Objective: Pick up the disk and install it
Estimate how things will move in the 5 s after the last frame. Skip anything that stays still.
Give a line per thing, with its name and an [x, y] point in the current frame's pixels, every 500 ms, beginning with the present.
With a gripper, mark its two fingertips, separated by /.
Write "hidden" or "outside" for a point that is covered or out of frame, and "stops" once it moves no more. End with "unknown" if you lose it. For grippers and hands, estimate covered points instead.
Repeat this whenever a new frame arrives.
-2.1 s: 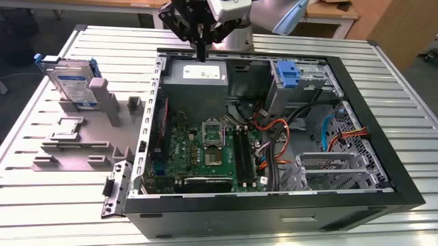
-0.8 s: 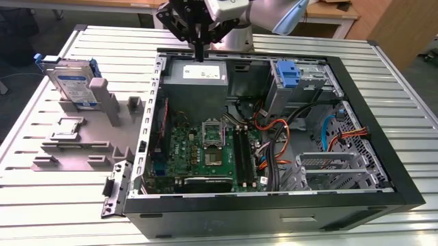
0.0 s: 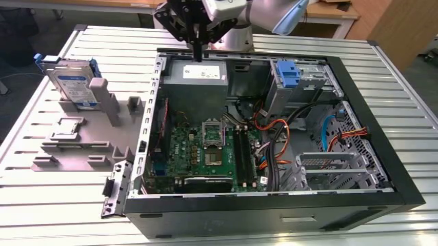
gripper: [199, 60]/[199, 60] [198, 60]/[198, 60] [197, 60]/[197, 60] [196, 59]/[196, 59] [195, 58]/[195, 58] [191, 58]/[191, 58] [186, 57]/[186, 57] [182, 57]/[182, 57] [179, 57]/[179, 57] stops

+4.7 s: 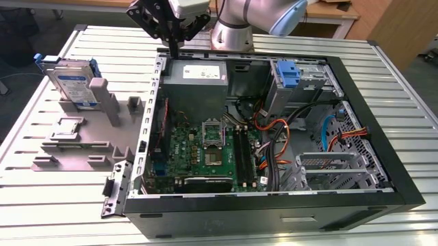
gripper: [177, 57]/[176, 57] [176, 57]/[176, 57] [175, 58]/[175, 58] [173, 58]/[173, 58] [171, 58]/[171, 58] [170, 58]/[170, 58] [168, 58]/[168, 58] [166, 58]/[165, 58] [161, 58]/[160, 58] [156, 58]/[155, 58] [153, 58]/[153, 58]

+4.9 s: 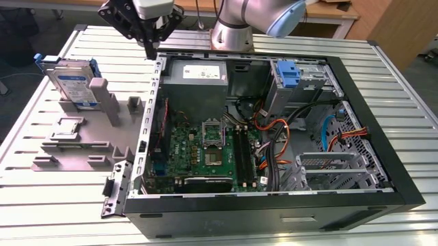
gripper: [154, 58]/[153, 58] [148, 57]/[148, 57] [142, 57]/[142, 57] [135, 57]/[135, 57] [128, 56]/[128, 56] [123, 55]/[123, 55] [119, 54]/[119, 54] [116, 53]/[116, 53] [115, 53]/[115, 53] stops

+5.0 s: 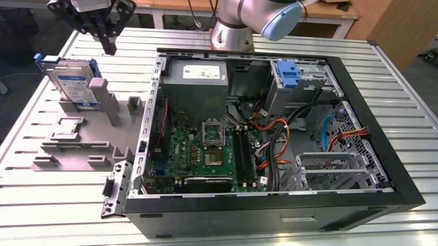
gripper: [113, 53]/[112, 53] [108, 52]/[108, 52] [104, 52]/[104, 52] [99, 51]/[99, 51] [96, 50]/[96, 50] [95, 50]/[95, 50] [95, 50]/[95, 50] [95, 50]/[95, 50] [92, 50]/[92, 50] [89, 50]/[89, 50] [86, 49]/[86, 49]

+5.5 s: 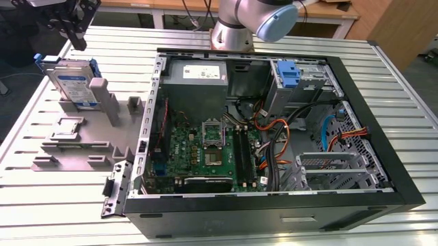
gripper: [82, 49]/[82, 49] [79, 48]/[79, 48] [75, 48]/[75, 48] [71, 48]/[70, 48] [65, 49]/[65, 49] [61, 50]/[61, 50] [58, 51]/[57, 51] [55, 52]/[54, 52] stops

